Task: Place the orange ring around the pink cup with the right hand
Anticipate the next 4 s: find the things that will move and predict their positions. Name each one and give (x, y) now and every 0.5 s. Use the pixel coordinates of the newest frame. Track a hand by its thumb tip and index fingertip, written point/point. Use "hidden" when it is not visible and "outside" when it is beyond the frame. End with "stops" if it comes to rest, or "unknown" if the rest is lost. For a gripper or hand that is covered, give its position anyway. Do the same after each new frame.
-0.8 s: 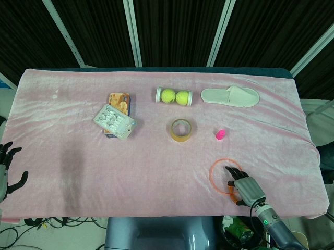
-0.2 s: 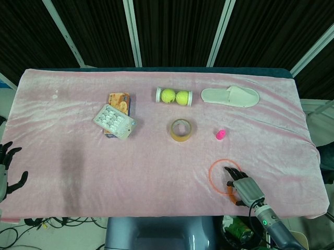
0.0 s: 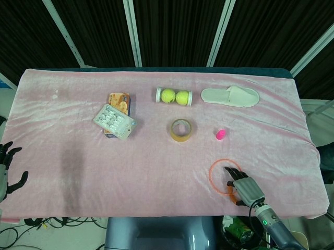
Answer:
orange ring: (226, 177) (225, 175) (229, 169) (233, 144) (231, 132) (222, 136) stops
right robot hand: (230, 195)/(230, 193) (230, 193)/(230, 191) (233, 187)/(233, 185) (236, 163)/(236, 160) (234, 149)/(234, 146) (229, 151)/(229, 148) (231, 153)/(227, 143) (248, 158)/(243, 134) (269, 181)/(272, 152)

